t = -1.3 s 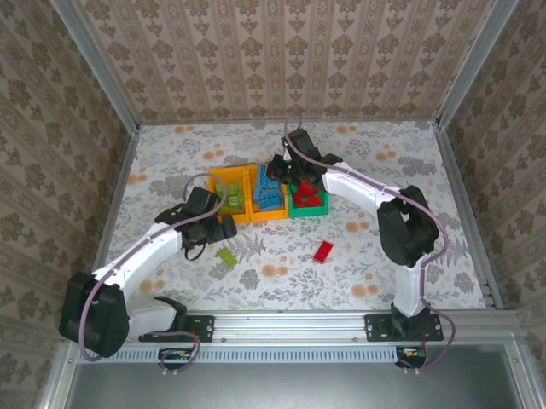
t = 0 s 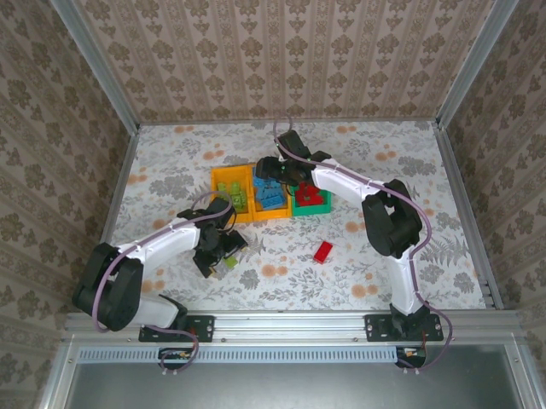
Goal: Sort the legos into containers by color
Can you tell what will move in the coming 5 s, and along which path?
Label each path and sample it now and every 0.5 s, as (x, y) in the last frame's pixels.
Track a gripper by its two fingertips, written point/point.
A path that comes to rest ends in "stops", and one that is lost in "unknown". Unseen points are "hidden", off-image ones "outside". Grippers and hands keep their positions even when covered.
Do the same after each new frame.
robot's left gripper: (215, 270)/(239, 251) (215, 269)/(239, 250) (214, 270)/(236, 249) (215, 270)/(237, 251) (216, 270)/(232, 257) (220, 267)/(226, 262) (220, 249)/(226, 245) (223, 200)/(230, 198) (227, 191)/(235, 189) (226, 190)/(244, 187) (221, 188)/(248, 186)
robot's right gripper: (261, 172)/(280, 176) (262, 172)/(283, 178) (263, 174)/(286, 179) (270, 177)/(292, 183) (279, 182)/(303, 188) (283, 182)/(308, 189) (295, 192)/(321, 198) (309, 210)/(334, 216) (314, 227)/(339, 234) (313, 241)/(338, 249) (316, 248)/(335, 255)

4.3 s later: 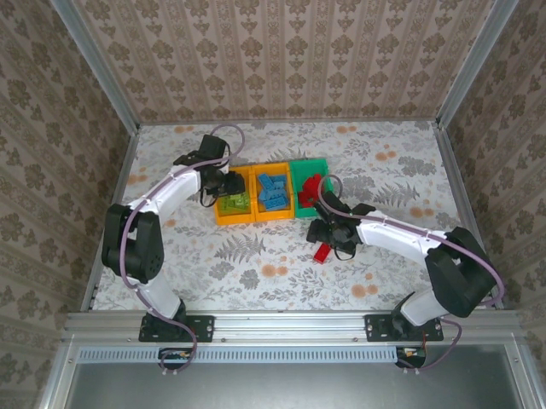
red lego brick: (322, 251) (324, 253) (324, 250) (315, 223) (311, 193) (306, 188) stops
robot's left gripper: (229, 191)/(240, 189) (221, 190)/(248, 186) (219, 185)/(247, 182) (218, 190)/(245, 188) (217, 189)/(245, 188) (217, 190)/(245, 189) (195, 194)/(226, 192) (159, 199)/(191, 196) (150, 204)/(181, 199) (159, 200)/(190, 198) (169, 194)/(198, 196)
robot's right gripper: (315, 237)/(340, 245) (313, 245)/(336, 253) (322, 250)/(330, 252) (310, 215)/(317, 217) (307, 179)/(315, 181) (300, 180)/(328, 185) (361, 190)/(394, 191) (374, 186)/(405, 189) (374, 182)/(405, 186) (372, 190)/(402, 193) (370, 188)/(400, 190)

